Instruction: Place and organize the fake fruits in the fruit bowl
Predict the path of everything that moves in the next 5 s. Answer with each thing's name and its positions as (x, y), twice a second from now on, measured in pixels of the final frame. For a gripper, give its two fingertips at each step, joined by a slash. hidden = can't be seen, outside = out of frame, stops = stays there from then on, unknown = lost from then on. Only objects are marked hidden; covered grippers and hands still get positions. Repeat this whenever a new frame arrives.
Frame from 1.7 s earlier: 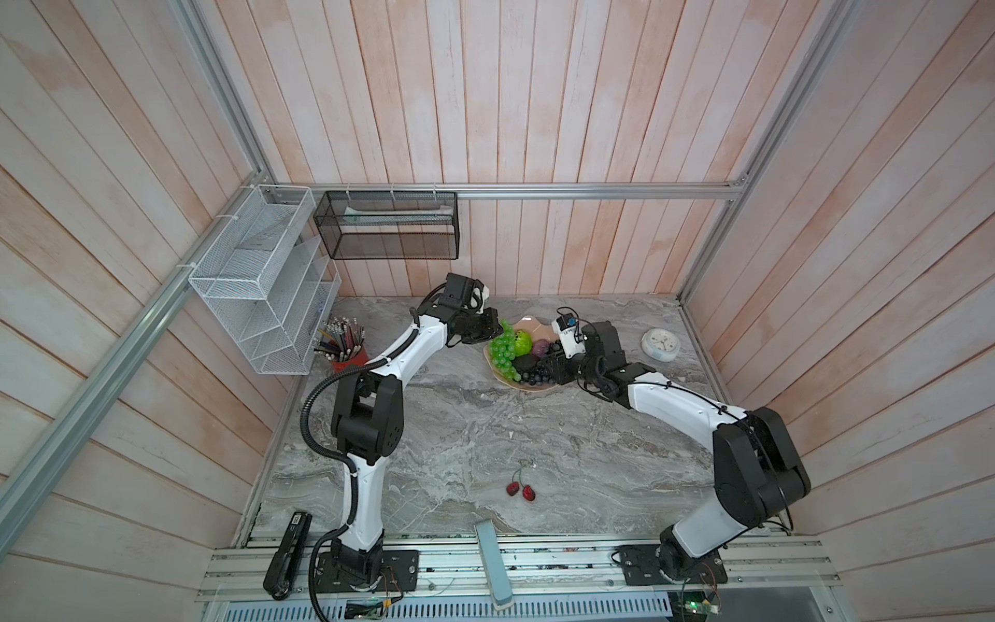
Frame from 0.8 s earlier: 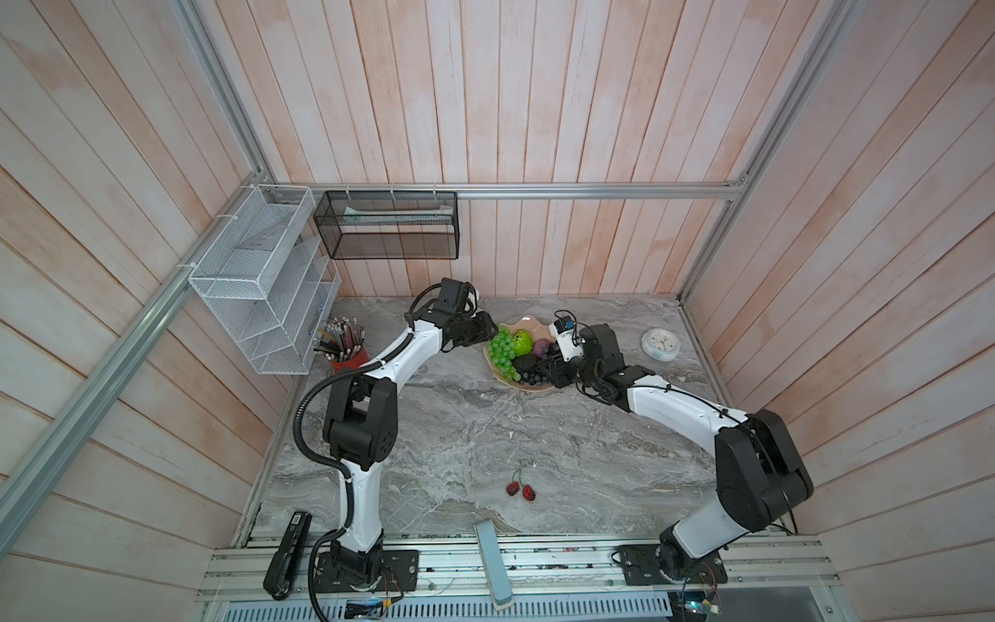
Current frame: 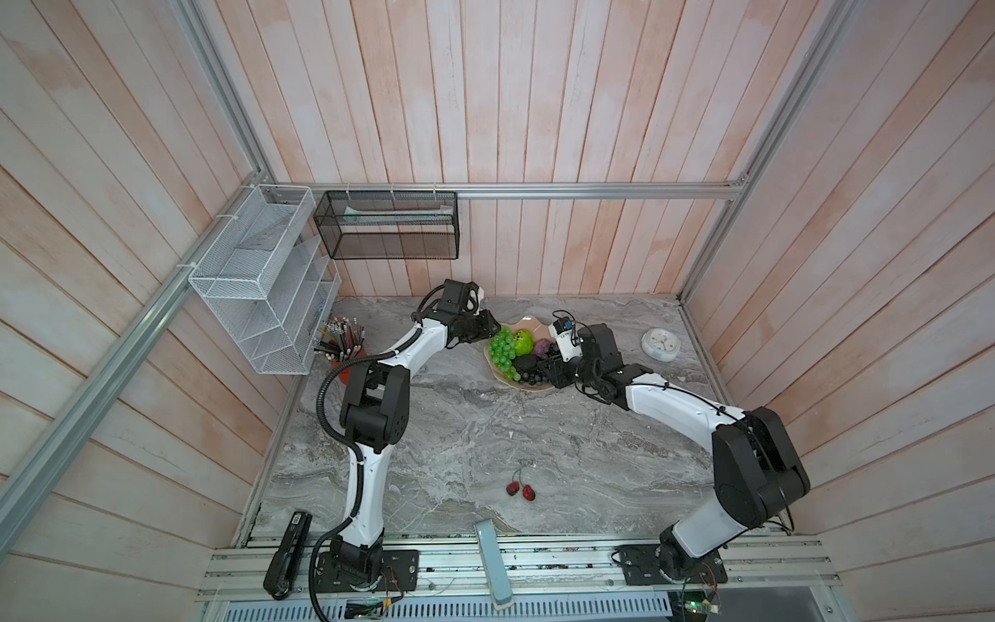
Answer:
robot's left gripper: (493, 330)/(501, 328) (503, 330)/(513, 328) (513, 330)/(523, 329) (504, 327)/(520, 326) (479, 324)/(500, 319) (489, 339)/(503, 334) (496, 341)/(506, 338) (509, 331)/(522, 329) (507, 338)/(522, 336) (497, 333)/(517, 331) (472, 367)/(493, 364)
robot's right gripper: (540, 365)/(551, 361) (540, 367)/(551, 363) (539, 366)/(551, 362) (526, 371)/(540, 365) (506, 374)/(522, 365) (508, 379)/(521, 372) (513, 385)/(523, 379) (520, 382)/(531, 375) (522, 382)/(533, 375) (524, 380)/(538, 371) (525, 452)/(538, 443)

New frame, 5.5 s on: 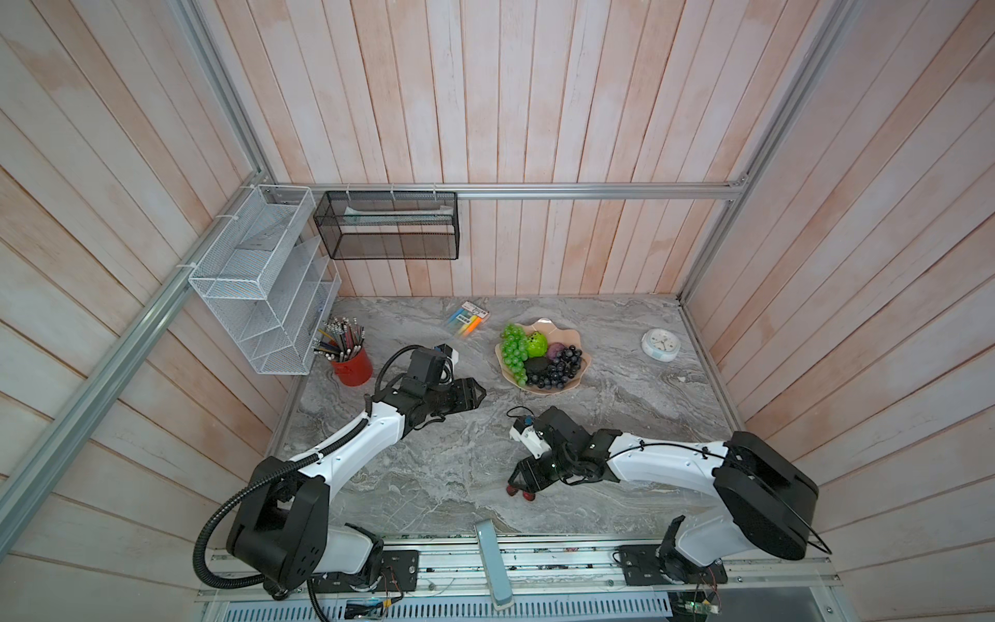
pair of red cherries: (521, 487) (521, 487) (521, 487) (521, 487) (519, 485) (532, 460) (537, 389) (532, 369) stops
robot's left gripper: (464, 398)/(485, 393) (463, 397)/(484, 392) (462, 395)/(483, 391) (460, 395)/(482, 390) (457, 391)/(480, 386) (452, 395)/(475, 391) (434, 392)/(458, 384) (430, 396)/(454, 387) (429, 395)/(454, 386) (422, 395)/(453, 383) (372, 383)/(411, 376)
robot's right gripper: (510, 483)/(524, 475) (508, 476)/(515, 473) (510, 469)/(518, 465) (509, 477)/(525, 472) (509, 473)/(515, 471) (521, 445)/(521, 445) (538, 361)/(539, 361) (522, 353)/(523, 353) (519, 350)/(527, 347) (531, 331)/(554, 321) (623, 348)/(662, 347)

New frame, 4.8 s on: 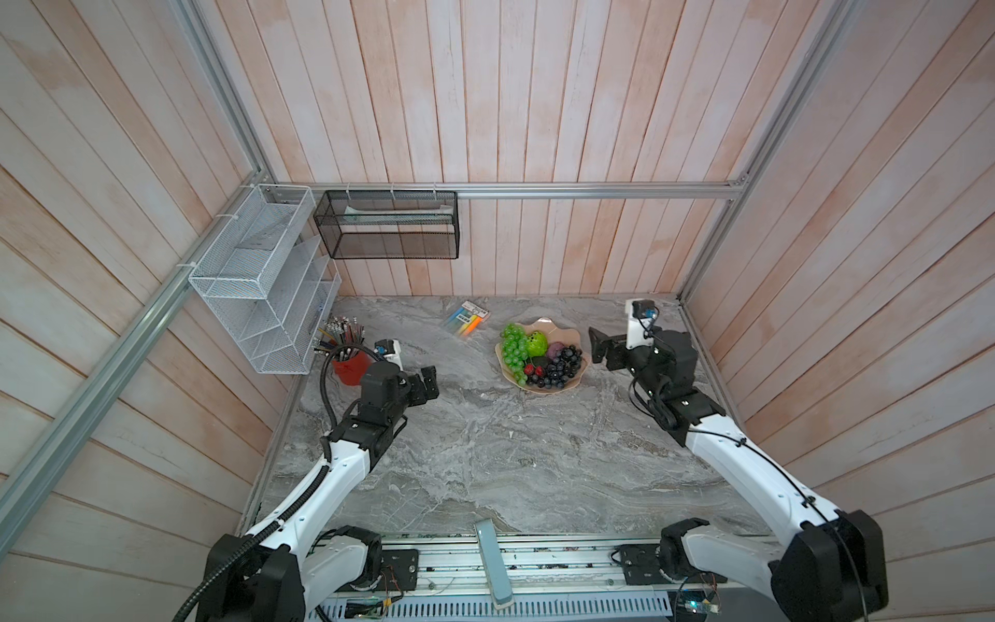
robot's left gripper: (397, 377)/(433, 370) (362, 397)/(400, 390) (357, 383)/(395, 377) stops
robot's right gripper: (590, 329)/(629, 323) (633, 375)/(672, 378) (633, 377)/(671, 381) (634, 374)/(672, 377) (634, 374)/(672, 377) (639, 391)/(678, 395) (637, 371)/(675, 374) stops

